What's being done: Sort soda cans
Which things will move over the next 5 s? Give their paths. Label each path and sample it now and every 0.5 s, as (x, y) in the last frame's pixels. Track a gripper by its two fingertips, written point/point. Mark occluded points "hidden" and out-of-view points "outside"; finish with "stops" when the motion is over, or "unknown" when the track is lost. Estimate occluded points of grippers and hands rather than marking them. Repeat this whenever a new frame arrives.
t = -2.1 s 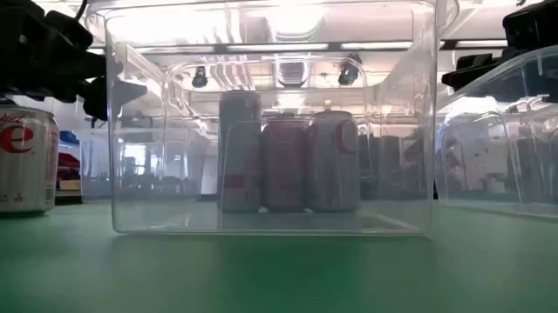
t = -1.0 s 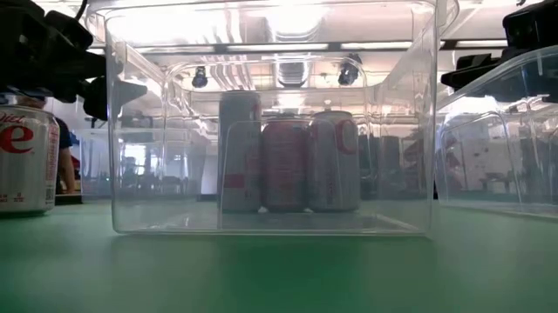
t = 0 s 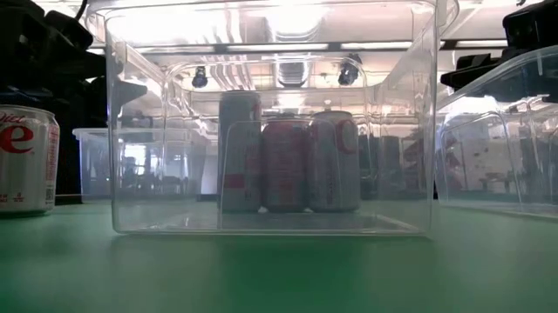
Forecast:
clear plastic bin: (507, 141) (507, 141) (507, 141) (507, 141) (507, 141) (507, 141) (493, 134) (465, 127) (443, 149) (437, 157) (437, 157)
left gripper: (146, 89)/(131, 68) (146, 89)/(131, 68) (146, 89)/(131, 68) (146, 89)/(131, 68) (146, 89)/(131, 68) (146, 89)/(131, 68) (146, 87)/(116, 52) (149, 81)/(106, 51) (151, 45)/(115, 12) (159, 40)/(134, 8) (156, 39)/(137, 14)
right gripper: (439, 79)/(453, 76) (439, 79)/(453, 76) (441, 61)/(454, 72) (440, 48)/(453, 74) (437, 63)/(452, 77) (428, 83)/(457, 105) (435, 127)/(447, 131) (393, 125)/(399, 125) (383, 148)/(390, 148) (370, 132)/(393, 135) (361, 77)/(408, 81)

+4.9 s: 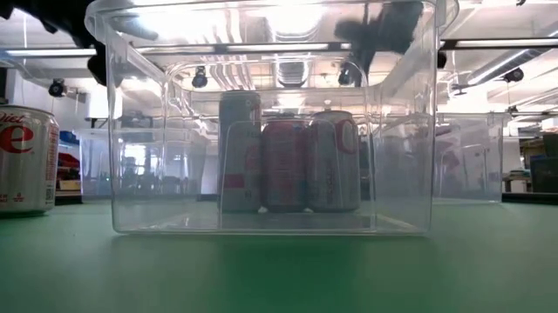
clear plastic bin: (272, 116) (272, 116) (272, 116) (272, 116) (272, 116) (272, 116) (276, 89) (280, 61) (284, 33) (282, 93) (279, 139)
left gripper: (159, 37)/(139, 14) (145, 50)/(125, 13) (131, 19)/(100, 0) (130, 38)/(103, 13) (130, 56)/(106, 26) (129, 75)/(109, 39) (121, 59)/(102, 26) (112, 44)/(94, 13) (104, 29)/(87, 0) (115, 35)/(116, 5) (118, 49)/(133, 23)
right gripper: (360, 90)/(400, 92) (366, 29)/(438, 37) (378, 23)/(439, 50) (380, 54)/(439, 74) (382, 86)/(439, 98) (384, 117)/(439, 122) (369, 86)/(407, 89) (353, 54)/(375, 56) (338, 23)/(344, 23) (325, 82)/(331, 83) (310, 128)/(317, 129)

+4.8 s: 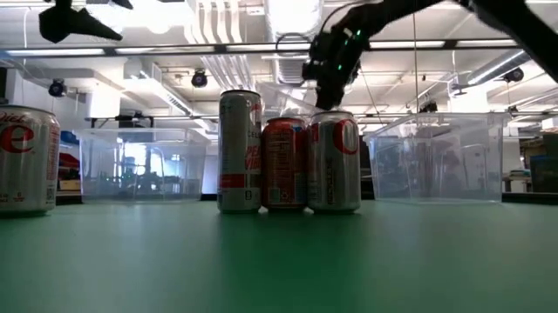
clear plastic bin: (281, 129) (277, 154) (276, 158) stops
clear plastic bin: (141, 165) (141, 165) (141, 165) (141, 165) (144, 163) (147, 160) (148, 157) (148, 154) (149, 152) (156, 154) (162, 156)
left gripper: (122, 38)/(133, 9) (112, 66)/(132, 43) (125, 90)/(149, 72) (170, 114)/(194, 103) (181, 127)/(196, 120) (191, 141)/(199, 138) (173, 138)/(179, 136) (148, 131)/(154, 129) (129, 127)/(135, 125) (135, 132)/(141, 130) (142, 137)/(148, 136)
right gripper: (317, 117)/(323, 119) (299, 143)/(307, 143) (293, 114)/(301, 116) (296, 50)/(308, 59) (304, 58)/(313, 65) (312, 67)/(319, 71) (311, 82)/(325, 85) (308, 99)/(330, 100) (306, 115)/(334, 116) (308, 131)/(332, 132) (310, 146)/(330, 148)

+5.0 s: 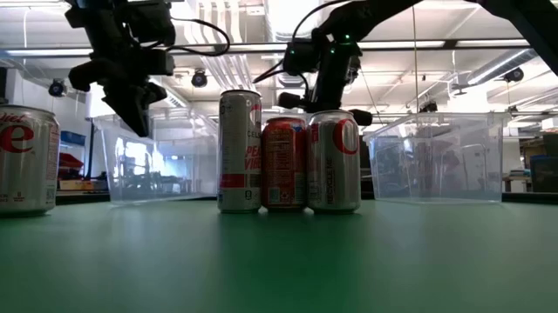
clear plastic bin: (437, 157) (437, 157) (437, 157) (437, 157) (437, 157) (437, 157) (437, 157) (427, 158) (417, 158) (411, 158) (410, 158)
left gripper: (142, 137)/(148, 136) (147, 141)/(153, 139) (155, 142)/(161, 140) (158, 143)/(165, 141) (156, 142)/(166, 140) (152, 140)/(166, 137) (148, 137)/(167, 134) (154, 137)/(171, 133) (159, 136)/(175, 131) (161, 136)/(177, 131) (160, 112)/(175, 113)
right gripper: (310, 146)/(330, 148) (317, 148)/(333, 150) (321, 146)/(336, 148) (322, 145)/(336, 147) (338, 142)/(355, 143) (361, 137)/(379, 137) (384, 132)/(404, 131) (372, 136)/(390, 136) (360, 140)/(376, 140) (353, 135)/(371, 138) (348, 74)/(368, 92)

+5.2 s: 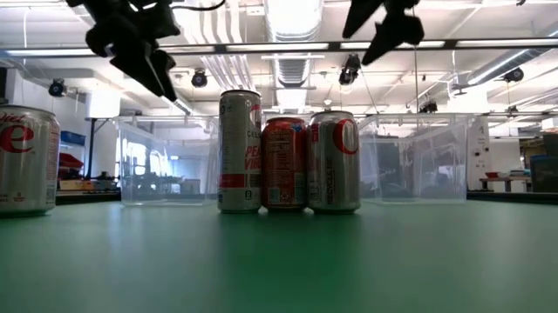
silver Diet Coke can: (334, 162) (334, 162) (334, 162) (332, 156) (322, 134) (310, 138) (298, 142) hidden hidden hidden hidden
left gripper: (160, 96)/(174, 101) (153, 46)/(162, 66) (154, 29)/(164, 52) (157, 32)/(165, 55) (155, 27)/(162, 52) (161, 31)/(163, 55) (167, 35)/(164, 58) (171, 39)/(165, 61) (172, 41)/(166, 62) (170, 38)/(165, 59) (134, 33)/(140, 58)
right gripper: (344, 37)/(364, 64) (341, 90)/(364, 110) (322, 109)/(341, 120) (315, 136)/(335, 135) (306, 119)/(329, 118) (298, 124)/(317, 124) (291, 129)/(305, 129) (276, 140)/(292, 140) (266, 155)/(287, 155) (263, 153)/(290, 154) (261, 85)/(288, 93)

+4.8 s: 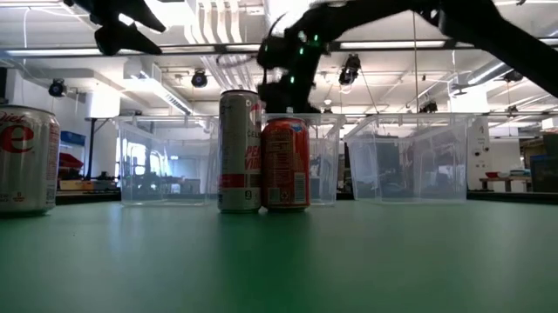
silver Diet Coke can: (24, 161) (24, 161) (24, 161) (24, 161) (24, 161) (67, 135) (139, 91) (196, 133) (232, 146) stops
left gripper: (165, 30)/(161, 53) (87, 37)/(108, 64) (30, 56)/(71, 90) (17, 90)/(62, 110) (5, 125)/(54, 131) (48, 112)/(88, 116) (127, 67)/(150, 78) (191, 108)/(206, 113) (230, 117)/(234, 123) (184, 88)/(184, 71) (157, 70)/(153, 39)
right gripper: (261, 130)/(289, 136) (261, 16)/(288, 30) outside outside (292, 0)/(311, 3) outside outside outside outside outside (301, 0)/(303, 17)

